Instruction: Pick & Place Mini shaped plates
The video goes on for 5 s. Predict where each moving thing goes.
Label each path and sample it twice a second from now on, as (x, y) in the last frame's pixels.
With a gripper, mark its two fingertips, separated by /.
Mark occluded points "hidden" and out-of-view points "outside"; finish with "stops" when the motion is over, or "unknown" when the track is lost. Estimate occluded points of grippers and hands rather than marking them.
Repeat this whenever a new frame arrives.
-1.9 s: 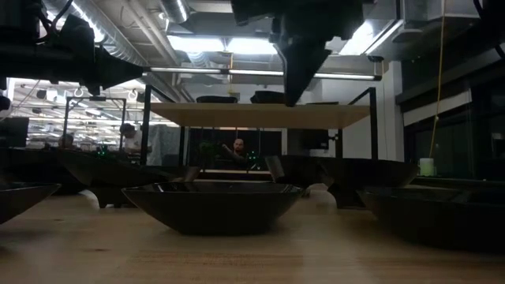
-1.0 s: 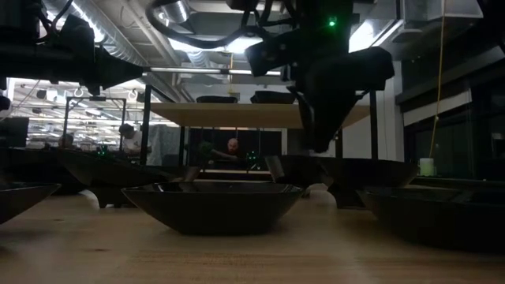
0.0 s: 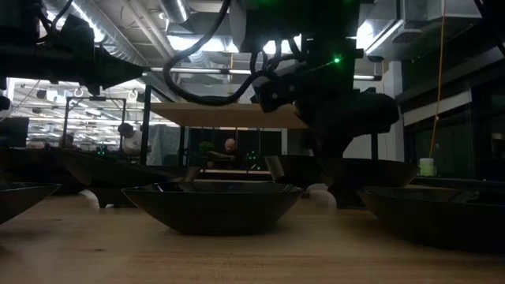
small black square dish: (298, 170) (297, 121) (289, 65) (274, 42) (268, 41) (275, 67) (277, 80) (274, 93) (272, 97) stops
robot's right gripper: (317, 170)/(314, 165) (313, 133)/(313, 133) (299, 58)/(299, 58) (285, 29)/(285, 29) (282, 46)/(282, 46) (284, 67)/(284, 67) (288, 75)/(288, 75) (287, 77)/(287, 77) (285, 74)/(285, 74) (283, 66)/(283, 67) (290, 62)/(290, 63)

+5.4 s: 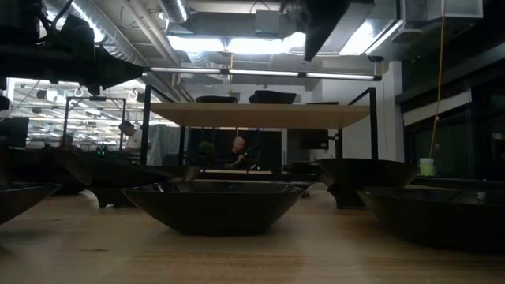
robot's right gripper: (310, 52)/(309, 54) (342, 2)/(339, 5) (355, 26)/(351, 29) (374, 103)/(370, 104) (384, 117)/(380, 118) (402, 126)/(398, 127) (402, 126)/(398, 127) (387, 108)/(380, 109) (365, 89)/(344, 95) (370, 138)/(349, 139) (370, 163)/(352, 158)

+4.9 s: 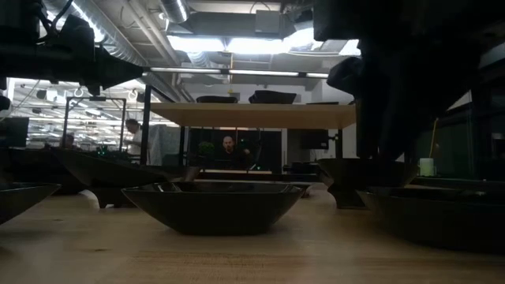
small black oval dish: (368, 174) (362, 177) (356, 176) (338, 155) (299, 99) (248, 32) (224, 32) (216, 58) (217, 72) (222, 89) (225, 99)
small black footed dish: (365, 198) (360, 197) (353, 196) (349, 196) stops
robot's right gripper: (372, 159)/(352, 156) (364, 166)/(354, 162) (357, 163)/(356, 163) (345, 133)/(344, 133) (322, 80)/(321, 80) outside (229, 11)/(229, 11) (217, 36)/(217, 36) (218, 50)/(218, 51) stops

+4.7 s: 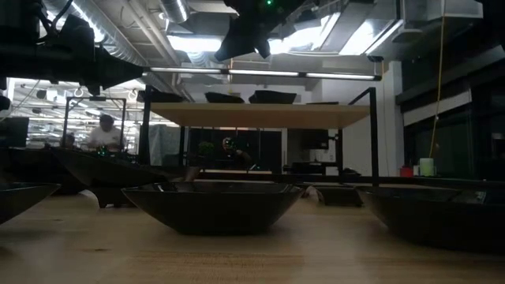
robot's right gripper: (218, 51)/(219, 52) (218, 52)/(219, 53) (218, 53)/(219, 54) (218, 40)/(218, 46) (252, 43)/(247, 49) (312, 82)/(302, 88) (409, 26)/(376, 47) outside/(460, 98) outside outside outside

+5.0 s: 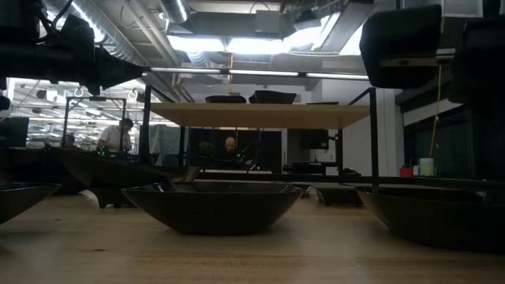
small black oval dish: (442, 218) (428, 213) (336, 44) (285, 46) (234, 48) (225, 60) (227, 73) (228, 85) (225, 91) (222, 96) (221, 97)
robot's right gripper: outside outside/(499, 197) outside outside (223, 26)/(223, 26) (240, 53)/(240, 53) (247, 65)/(247, 65) (248, 81)/(247, 81) (244, 84)/(243, 84) (244, 85)/(240, 82) (243, 84)/(234, 78)

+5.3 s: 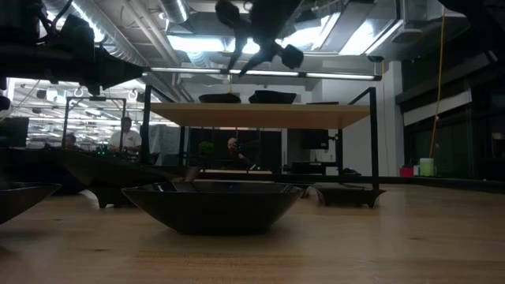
robot's right gripper: (238, 68)/(230, 61) (235, 45)/(227, 40) (228, 11)/(224, 17) outside outside (284, 70)/(280, 87) (323, 179)/(318, 181) (322, 182)/(318, 183) (328, 179)/(325, 176) (331, 190)/(328, 187) (328, 193)/(326, 190)

